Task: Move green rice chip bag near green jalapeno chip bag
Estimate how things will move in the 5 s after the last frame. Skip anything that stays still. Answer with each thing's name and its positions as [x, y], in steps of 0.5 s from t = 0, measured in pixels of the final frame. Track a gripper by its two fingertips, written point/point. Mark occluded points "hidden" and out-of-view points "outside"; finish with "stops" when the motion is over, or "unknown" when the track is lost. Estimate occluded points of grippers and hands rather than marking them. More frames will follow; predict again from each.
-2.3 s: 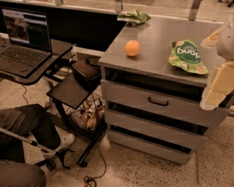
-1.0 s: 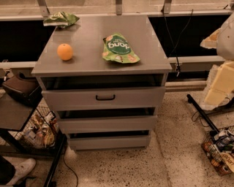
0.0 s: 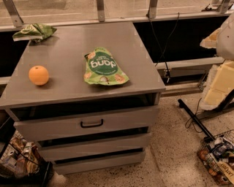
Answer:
green Dang rice chip bag: [105, 67] [117, 72] [129, 76] [132, 92] [141, 106] stops
robot gripper with yellow fingers: [205, 107]/[201, 44] [205, 107]/[201, 44] [205, 107]/[201, 44] [205, 107]/[201, 44] [205, 106]/[201, 43] [205, 106]/[201, 43] [204, 106]/[201, 43] [188, 95]/[189, 40] [167, 89]/[176, 44] [142, 96]/[160, 57] [129, 101]/[150, 66]

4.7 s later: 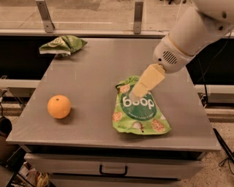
green Dang rice chip bag: [140, 106] [140, 106] [140, 106] [139, 105] [137, 104] [136, 103] [139, 92] [141, 72] [137, 45] [124, 33] [112, 20]
robot gripper with yellow fingers: [133, 98]/[154, 61] [127, 102]/[147, 69] [120, 106]/[141, 76] [117, 108]/[134, 84] [118, 107]/[130, 91] [118, 105]/[128, 93] [126, 88]/[133, 81] [134, 64]/[137, 60] [131, 36]/[134, 32] [117, 24]/[120, 20] [103, 11]/[106, 8]

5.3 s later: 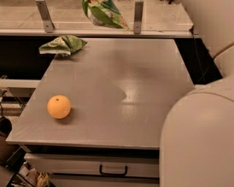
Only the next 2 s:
green Dang rice chip bag: [103, 12] [101, 20] [103, 27] [103, 33] [103, 36]
robot gripper with yellow fingers: [94, 3]/[97, 0] [93, 9]/[96, 7] [96, 16]/[99, 15] [97, 23]/[100, 21] [97, 25]/[100, 23]

